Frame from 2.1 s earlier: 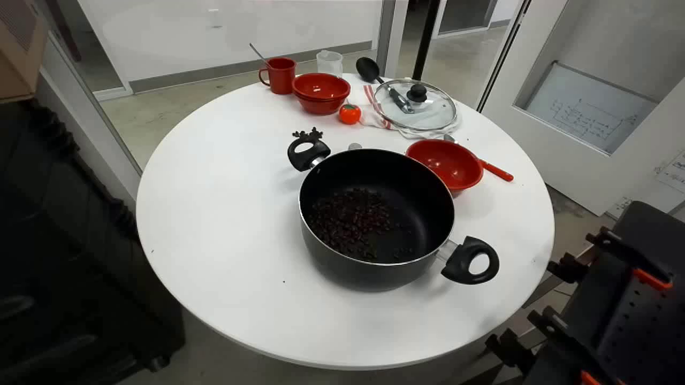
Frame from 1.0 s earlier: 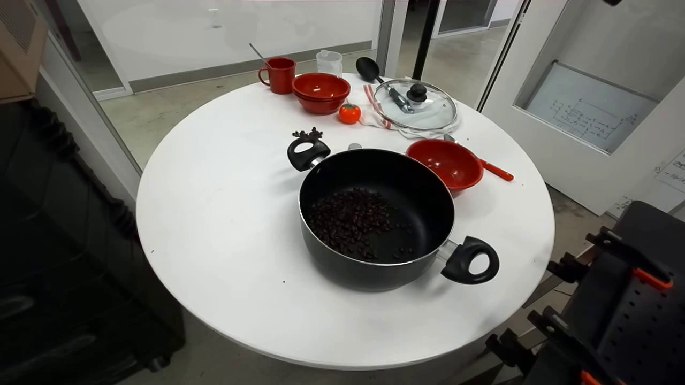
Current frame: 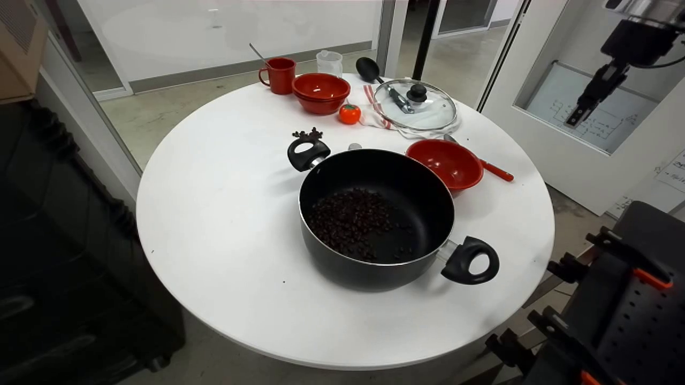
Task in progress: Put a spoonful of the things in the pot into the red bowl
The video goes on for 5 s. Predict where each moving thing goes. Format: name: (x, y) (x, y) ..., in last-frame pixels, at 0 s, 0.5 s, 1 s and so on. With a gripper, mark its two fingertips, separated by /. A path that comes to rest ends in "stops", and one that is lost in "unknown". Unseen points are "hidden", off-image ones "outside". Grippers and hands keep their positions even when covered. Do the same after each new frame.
gripper: (579, 119)/(570, 127) (578, 159)/(571, 172) (558, 177)/(553, 191) (525, 163)/(519, 181) (528, 156)/(518, 173) (519, 157)/(508, 174) (510, 158)/(499, 175) (512, 155)/(499, 174) (519, 160)/(505, 179) (510, 172)/(500, 184) (506, 176)/(502, 181)

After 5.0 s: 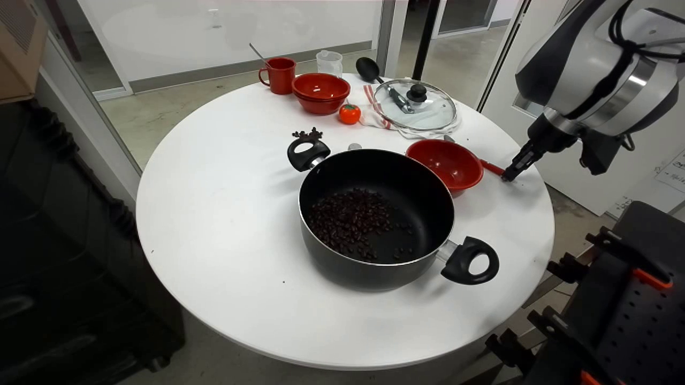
metal spoon with red handle: (478, 159) (478, 159) (474, 134) (469, 108) (466, 85) (476, 86) (467, 89) (424, 78) (382, 66) (356, 63) (363, 77)
gripper: (506, 176)/(502, 181) (515, 173)/(504, 184) (512, 178)/(508, 182) (505, 171)/(501, 173) (493, 104)/(488, 104) (515, 109)/(511, 109) (520, 112)/(518, 114) (451, 3)/(449, 2) (422, 36)/(419, 37) (398, 70)/(396, 72) (391, 77)/(390, 79)

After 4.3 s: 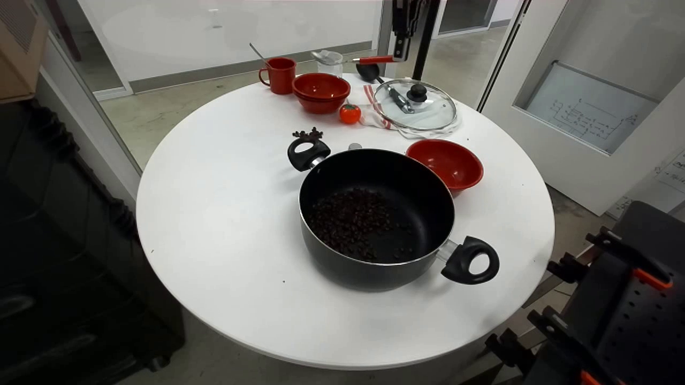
metal spoon with red handle: (353, 59) (360, 73) (368, 87) (378, 100) (434, 102) (488, 105) (514, 131) (471, 128) (428, 135) (411, 141) (402, 146)
gripper: (403, 61)/(400, 62) (392, 78)/(391, 79) (391, 77)/(390, 78) (425, 86)/(427, 88) (492, 85)/(499, 85) (516, 88)/(527, 88) (541, 120)/(555, 120) (508, 118)/(520, 119) (463, 122)/(472, 125) (453, 134)/(462, 138) (457, 129)/(466, 134)

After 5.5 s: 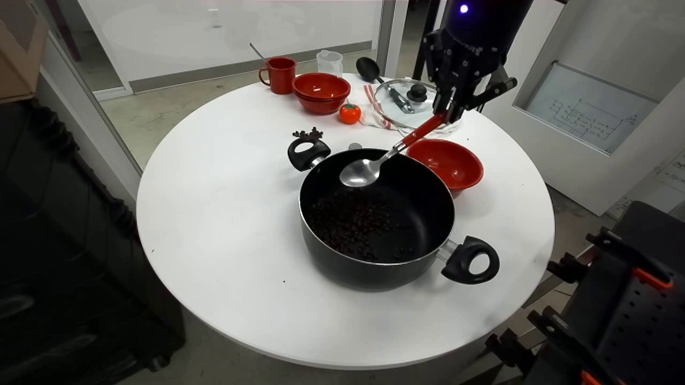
metal spoon with red handle: (393, 151) (422, 144) (436, 165) (417, 169) (398, 188) (416, 184) (433, 188) (445, 204) (430, 211) (416, 217) (405, 216)
gripper: (437, 114)/(445, 122) (461, 89)/(469, 97) (479, 128)/(485, 135) (467, 146)/(471, 154) (455, 164)/(459, 172) (473, 160)/(476, 169) (499, 157)/(499, 166) (500, 186)/(497, 194) (483, 192)/(479, 200) (462, 199)/(456, 206) (446, 203)/(440, 209)

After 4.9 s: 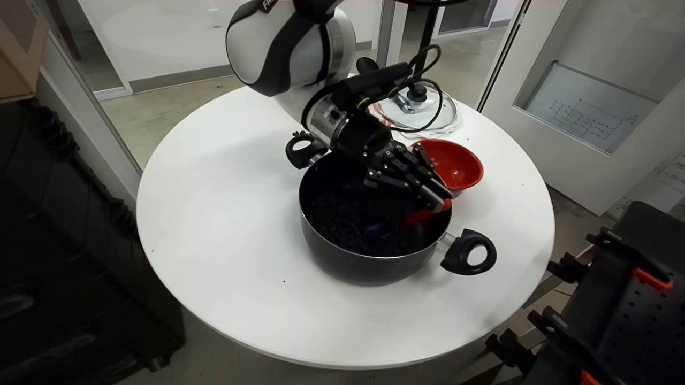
metal spoon with red handle: (408, 219) (397, 207) (387, 195) (386, 184) (403, 177) (413, 167) (414, 144) (450, 125) (488, 107) (529, 101) (543, 113)
black two-handled pot: (377, 212) (375, 206) (373, 200) (379, 195) (392, 195) stops
spoonful of dark beans: (358, 219) (353, 209) (348, 199) (351, 189) (368, 181) (376, 171) (377, 147) (415, 126) (455, 108) (496, 103) (512, 115)
gripper: (452, 202)/(446, 208) (434, 198)/(428, 204) (424, 183)/(421, 187) (435, 174)/(435, 177) (457, 165)/(460, 168) (468, 157)/(473, 160) (467, 133)/(472, 137) (495, 110)/(500, 113) (538, 100)/(542, 103) (584, 91)/(588, 94) (593, 100)/(599, 103)

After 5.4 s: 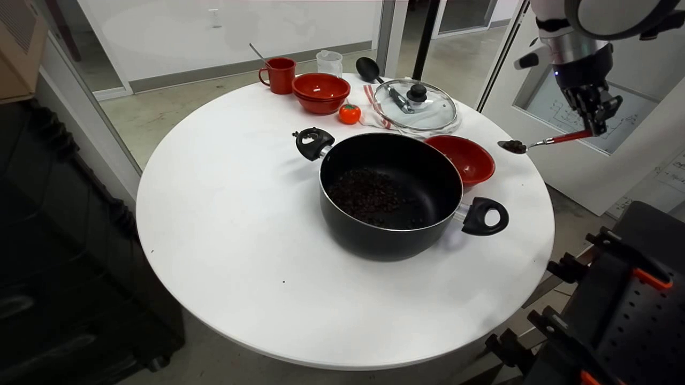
metal spoon with red handle: (546, 141) (529, 162) (495, 159) (484, 142) (481, 129) (481, 120) (478, 112) (474, 104) (475, 93) (483, 93) (491, 102)
spoonful of dark beans: (515, 145) (497, 165) (463, 159) (454, 140) (452, 130) (453, 124) (457, 137) (462, 168) stops
gripper: (592, 127)/(599, 131) (577, 152)/(583, 157) (546, 154)/(550, 159) (535, 140)/(538, 145) (523, 125)/(526, 130) (525, 111)/(528, 118) (517, 104)/(520, 110) (510, 93)/(513, 100) (508, 80)/(512, 88) (518, 73)/(522, 80) (532, 101)/(536, 109)

